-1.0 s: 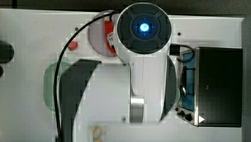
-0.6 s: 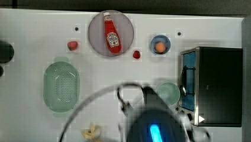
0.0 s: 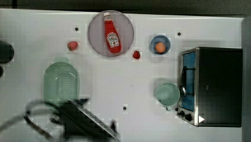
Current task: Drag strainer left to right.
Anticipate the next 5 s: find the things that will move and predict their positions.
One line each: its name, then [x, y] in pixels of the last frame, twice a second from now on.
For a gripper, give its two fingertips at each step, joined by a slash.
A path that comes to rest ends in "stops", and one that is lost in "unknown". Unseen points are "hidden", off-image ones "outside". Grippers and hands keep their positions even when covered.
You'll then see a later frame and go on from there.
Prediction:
green oval strainer: [62, 87] [62, 87] [62, 87] [62, 87] [62, 87] [64, 86] [73, 85] [88, 85] [98, 84] [112, 84] [127, 85]
robot gripper: outside [43, 103]/[51, 109] [49, 91]/[57, 98] [56, 89]/[64, 93] [64, 86]/[71, 88] [73, 84]/[78, 85] [85, 83]/[89, 84] [100, 83]/[103, 84] [111, 83]/[114, 84] [124, 83]/[128, 84] [139, 85]/[142, 86]

